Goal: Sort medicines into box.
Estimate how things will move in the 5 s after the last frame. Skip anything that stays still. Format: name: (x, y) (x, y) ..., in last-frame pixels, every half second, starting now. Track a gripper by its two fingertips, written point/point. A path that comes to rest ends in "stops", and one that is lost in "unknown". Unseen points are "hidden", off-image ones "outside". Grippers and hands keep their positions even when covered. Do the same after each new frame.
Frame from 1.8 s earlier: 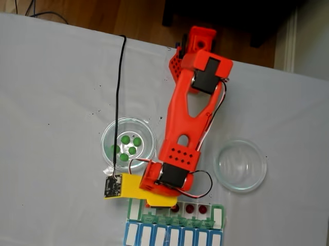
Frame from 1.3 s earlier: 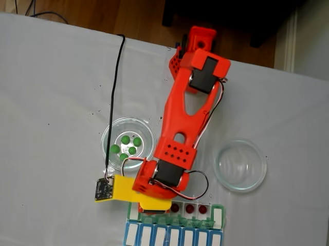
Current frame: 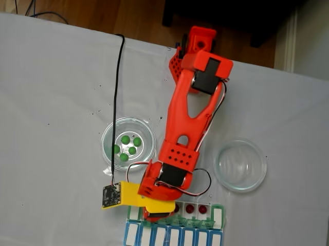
robot gripper: (151, 202)/(150, 218) (151, 202)/(149, 223) (152, 202)/(150, 223) (152, 202)/(150, 223) (153, 196)/(152, 211) (149, 178)/(149, 184) (137, 155)/(138, 160) (130, 141)/(133, 145) (133, 139)/(137, 146) (134, 138)/(141, 149) (134, 138)/(141, 149)

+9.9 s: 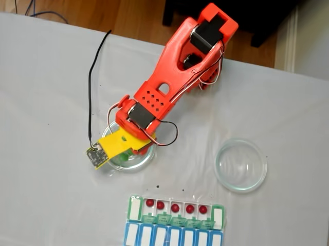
robot gripper: (133, 139)/(140, 151) (135, 138)/(142, 149) (135, 138)/(141, 149) (135, 138)/(140, 146) (134, 139)/(138, 146) (138, 148)/(141, 155) (169, 170)/(170, 178) (202, 191)/(203, 200) (201, 200)/(202, 208) (201, 208)/(201, 216) (203, 209)/(203, 218)

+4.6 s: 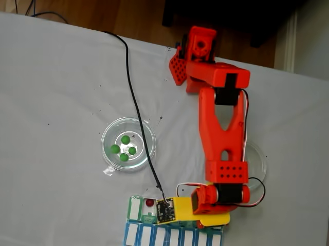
robot gripper: (200, 210)/(201, 218) (203, 209)/(204, 218) (203, 209)/(205, 223) (196, 202)/(197, 215) (174, 183)/(174, 189) (143, 156)/(142, 160) (130, 144)/(128, 147) (131, 142)/(125, 150) (131, 142)/(123, 153) (130, 144)/(123, 155) (127, 148)/(121, 160)

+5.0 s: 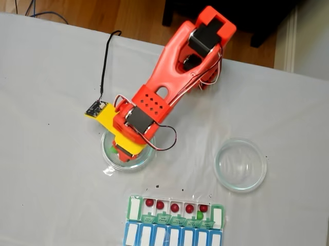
robot gripper: (127, 148)/(121, 160) (128, 147)/(121, 159) (128, 146)/(121, 158) (129, 146)/(122, 157) (129, 146)/(122, 157) (129, 146)/(123, 155) (125, 150)/(122, 156) (143, 167)/(142, 174) (180, 188)/(180, 196) (186, 199)/(187, 206) (193, 206)/(194, 213)

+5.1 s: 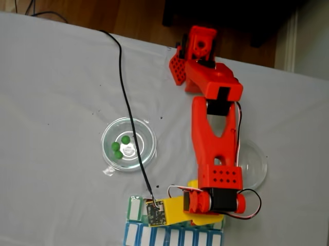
robot gripper: (194, 207)/(195, 214) (194, 213)/(195, 220) (188, 211)/(189, 218) (188, 210)/(189, 222) (189, 210)/(190, 227) (189, 208)/(190, 224) (187, 202)/(188, 211) (169, 185)/(169, 191) (146, 165)/(147, 170) (123, 145)/(125, 149) (123, 142)/(125, 146)

